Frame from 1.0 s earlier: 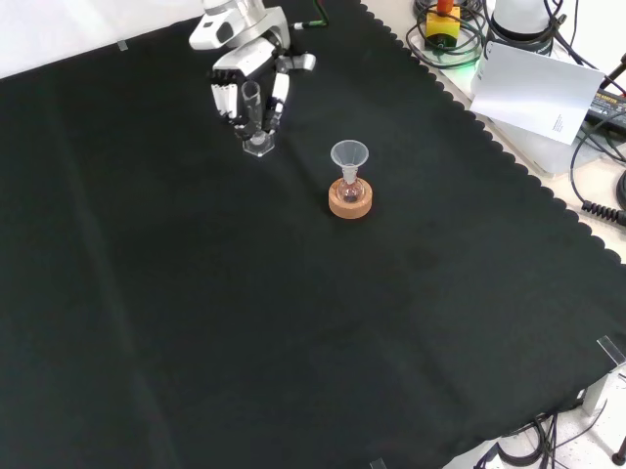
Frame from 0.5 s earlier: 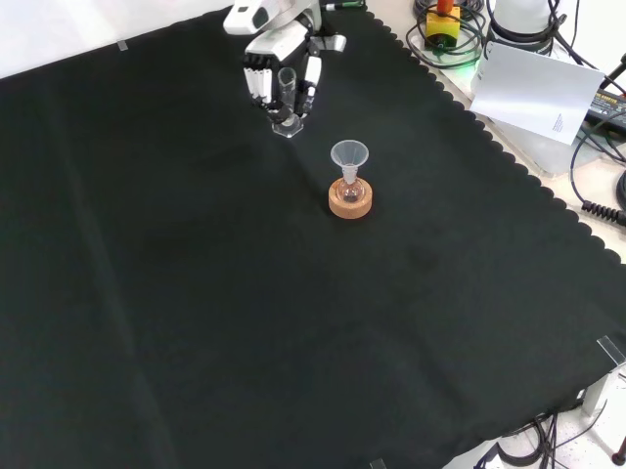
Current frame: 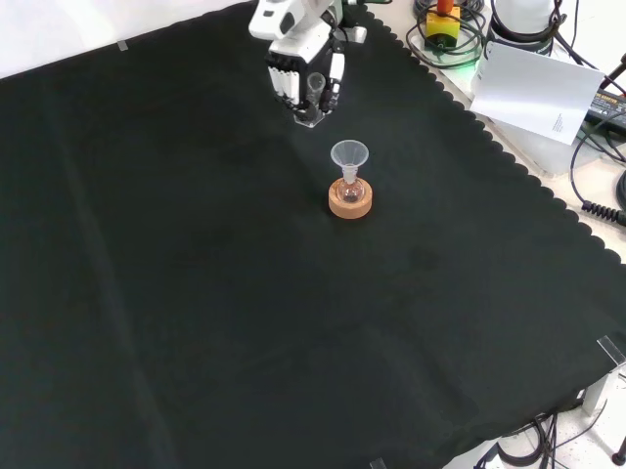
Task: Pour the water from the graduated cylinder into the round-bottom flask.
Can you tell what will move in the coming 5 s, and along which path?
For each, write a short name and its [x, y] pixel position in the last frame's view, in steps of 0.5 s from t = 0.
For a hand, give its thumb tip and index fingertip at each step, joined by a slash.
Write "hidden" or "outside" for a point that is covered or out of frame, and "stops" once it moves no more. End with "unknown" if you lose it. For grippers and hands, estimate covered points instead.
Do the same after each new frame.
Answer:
clear graduated cylinder: [312, 99] [333, 97] [334, 98] [336, 99] [338, 100] [338, 101] [338, 101] [340, 104] stops
white five-fingered robot hand: [328, 106]/[304, 107] [348, 104]/[326, 110] [350, 104]/[328, 113] [353, 104]/[330, 116] [354, 104]/[332, 118] stops

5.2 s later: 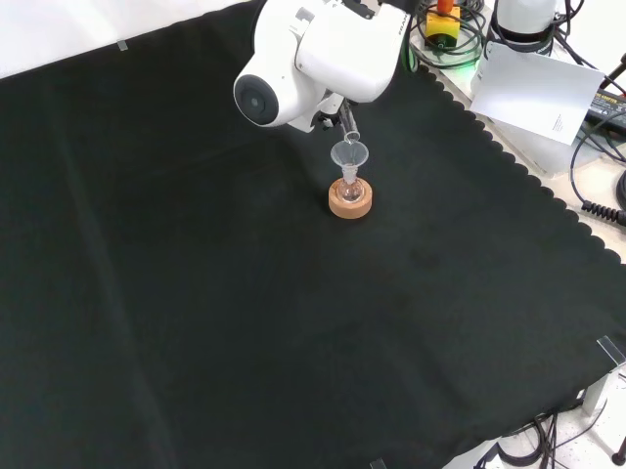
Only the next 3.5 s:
clear graduated cylinder: [343, 106] [346, 109] [347, 111] [347, 110] [342, 105] [331, 96] [319, 88] [314, 85]
white five-fingered robot hand: [355, 102]/[336, 120] [357, 105]/[338, 123] [358, 107]/[339, 124] [358, 105]/[339, 123] [354, 100]/[335, 118] [346, 95]/[325, 112] [336, 91]/[315, 107] [331, 91]/[309, 106]

